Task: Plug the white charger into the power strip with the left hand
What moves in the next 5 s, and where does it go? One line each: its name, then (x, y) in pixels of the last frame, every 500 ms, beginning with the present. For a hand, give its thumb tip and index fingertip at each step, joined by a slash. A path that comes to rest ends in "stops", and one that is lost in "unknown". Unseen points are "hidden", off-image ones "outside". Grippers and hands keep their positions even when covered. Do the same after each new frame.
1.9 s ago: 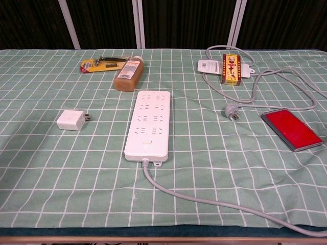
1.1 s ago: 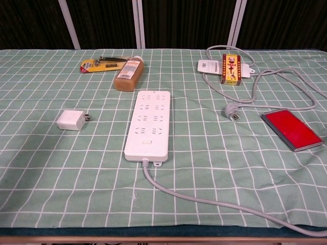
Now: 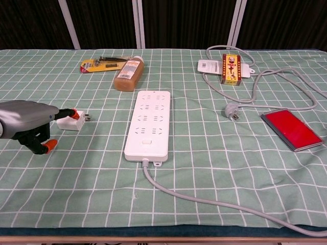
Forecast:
white charger: (72, 120) (72, 120) (67, 124) (64, 126) (63, 126) (63, 126) (70, 126) (79, 125) (86, 127) stops
left robot hand: (56, 141)/(78, 117) (52, 140)/(74, 117) (45, 147)/(67, 127) (32, 152)/(56, 132) (17, 142)/(42, 123) (25, 136)/(47, 119) (36, 134)/(57, 117) (48, 131)/(69, 114) (62, 130)/(83, 113) (55, 127)/(82, 87) (52, 132)/(84, 100)

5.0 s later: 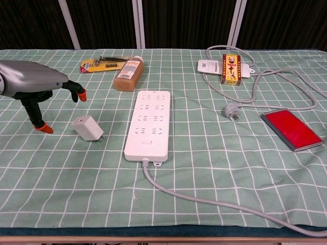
white charger: (87, 128) (87, 128) (88, 128) (88, 124) (95, 99) (110, 83) (132, 82) (137, 87) (139, 91) (142, 93) (142, 94)
left robot hand: (52, 132)/(84, 100) (80, 134)/(100, 117) (84, 136)/(98, 124) (87, 129)/(98, 120) (94, 105)/(105, 97) (110, 88)/(121, 81) (134, 88)/(143, 81) (139, 93)/(149, 86) (141, 98)/(151, 90) (144, 100)/(153, 91) (144, 100)/(153, 92)

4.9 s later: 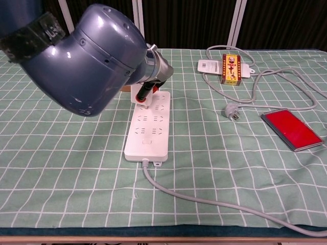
white charger: (142, 93) (142, 95) (143, 97) (143, 100) (139, 100) (139, 100) (139, 100) (140, 100) (142, 100) stops
left robot hand: (144, 100)/(153, 92) (144, 103)/(153, 94) (145, 106)/(154, 97) (145, 109)/(158, 96) (142, 107)/(168, 82) (166, 85)/(166, 74) (169, 75)/(157, 63) (169, 81)/(155, 69) (178, 86)/(165, 74) (179, 88)/(166, 76) (177, 85)/(165, 76)

